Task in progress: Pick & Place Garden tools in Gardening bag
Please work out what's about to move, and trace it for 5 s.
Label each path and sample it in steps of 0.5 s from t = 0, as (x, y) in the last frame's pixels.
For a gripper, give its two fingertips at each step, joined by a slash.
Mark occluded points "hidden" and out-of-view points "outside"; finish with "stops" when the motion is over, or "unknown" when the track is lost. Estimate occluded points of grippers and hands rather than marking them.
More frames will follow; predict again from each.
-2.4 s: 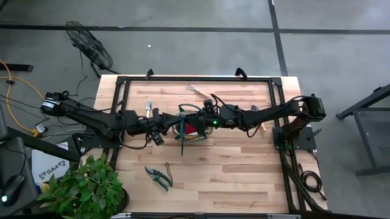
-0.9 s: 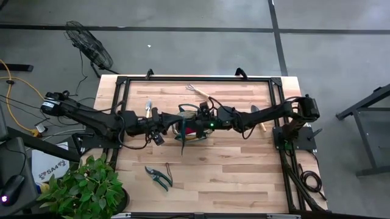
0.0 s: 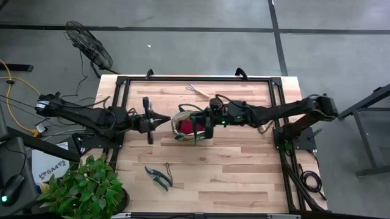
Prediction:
slim teal garden snips: (194, 130) (217, 116) (220, 120) (224, 123) (224, 123) (222, 122) (216, 120) (213, 119) stops
robot's left gripper: (170, 117)/(170, 118) (164, 126)/(164, 127) (156, 126)/(155, 127) stops
robot's right gripper: (191, 116)/(191, 115) (215, 106)/(216, 105) (221, 112)/(222, 111) (224, 115)/(224, 114) (224, 117)/(224, 116) (221, 114)/(221, 113) (215, 111)/(215, 110) (212, 111)/(212, 109) stops

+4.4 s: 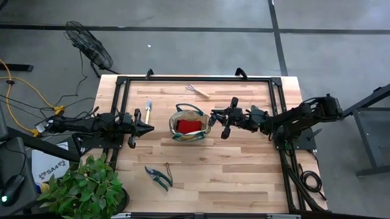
slim teal garden snips: (213, 120) (213, 120) (212, 120) (212, 120) (210, 120) (207, 120) stops

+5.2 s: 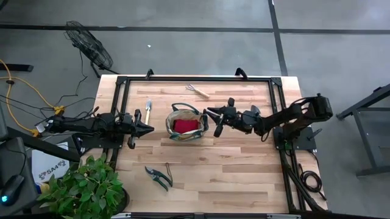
robot's right gripper: (206, 112)/(207, 109) (205, 118)/(206, 116) (205, 115)/(206, 112) (205, 117)/(206, 115) (205, 114)/(206, 112) (204, 117)/(205, 115) (205, 114)/(206, 112) (205, 116)/(206, 114) (210, 110)/(212, 107) (217, 111)/(219, 109) (220, 111)/(222, 108)

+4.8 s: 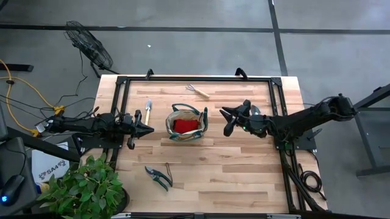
robot's left gripper: (154, 130)/(154, 131) (154, 130)/(154, 131) (154, 130)/(154, 131) (154, 130)/(154, 131) (153, 137)/(153, 138) (154, 146)/(154, 147) (158, 154)/(153, 160) (164, 162)/(160, 168) (167, 171)/(162, 177) (170, 177)/(164, 182) (170, 180)/(165, 184)
robot's right gripper: (219, 110)/(221, 108) (219, 111)/(224, 107) (223, 107)/(228, 103) (219, 112)/(223, 107) (218, 117)/(222, 112) stops

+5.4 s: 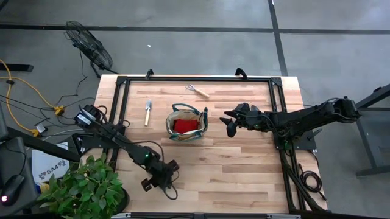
teal pruning shears with strap: (158, 177) (158, 178) (158, 178) (159, 176) (161, 173) (162, 169) (163, 165) (159, 153) (155, 141) (152, 130) (156, 124)
robot's left gripper: (170, 182)/(164, 186) (169, 182)/(165, 184) (167, 183)/(165, 184) (167, 180)/(166, 181) (169, 174)/(168, 175) (173, 169)/(171, 170) (172, 165)/(171, 167) (166, 143)/(166, 145) (154, 129)/(154, 131) (153, 124)/(153, 126) (157, 114)/(158, 116)

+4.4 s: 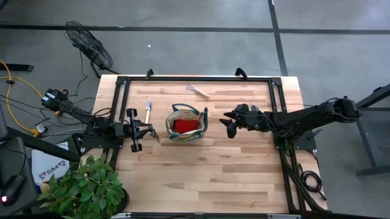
teal pruning shears with strap: (152, 131) (155, 125) (158, 119) (161, 116) (166, 116) (168, 116) (170, 118) (171, 121) stops
robot's left gripper: (152, 126)/(152, 128) (156, 115)/(157, 117) (159, 111)/(160, 113) (163, 108)/(163, 110) (166, 107)/(166, 109) (171, 107)/(172, 109) (173, 110)/(173, 112) (174, 115)/(174, 117) stops

